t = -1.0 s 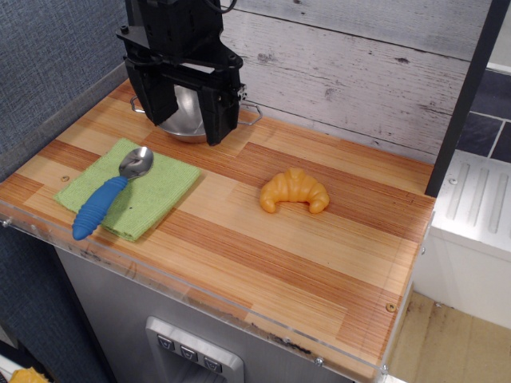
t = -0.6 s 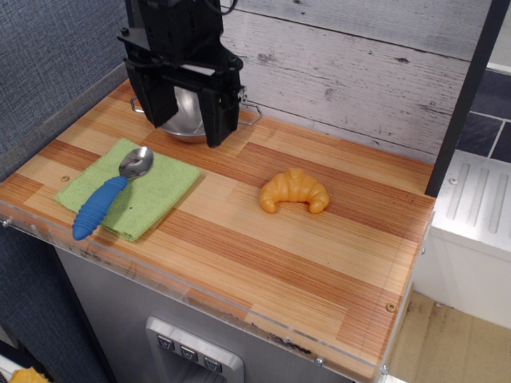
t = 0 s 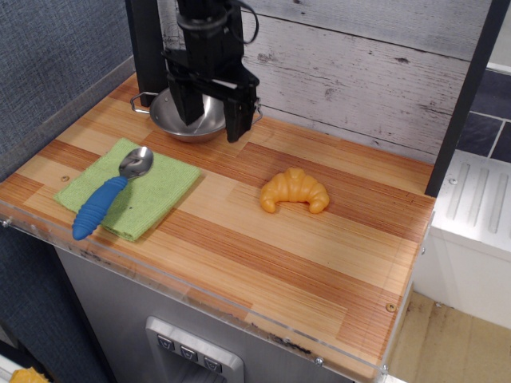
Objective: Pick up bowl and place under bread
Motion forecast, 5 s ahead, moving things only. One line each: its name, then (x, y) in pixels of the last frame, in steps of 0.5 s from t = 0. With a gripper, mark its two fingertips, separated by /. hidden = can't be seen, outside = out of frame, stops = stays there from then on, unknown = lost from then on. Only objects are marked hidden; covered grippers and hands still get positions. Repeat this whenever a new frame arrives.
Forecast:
steel bowl with two handles: (195, 113) (195, 113) (191, 113) (183, 109) (182, 84) (245, 156) (283, 266) (263, 253) (271, 263) stops
black robot gripper: (192, 121)/(236, 139) (200, 129)/(236, 147) (201, 129)/(223, 143) (201, 118)/(213, 126) (192, 72)/(202, 73) (258, 148)/(270, 152) (304, 266)/(319, 276) (295, 268)/(311, 282) (303, 253)/(342, 275) (227, 154)/(275, 178) (181, 95)/(235, 120)

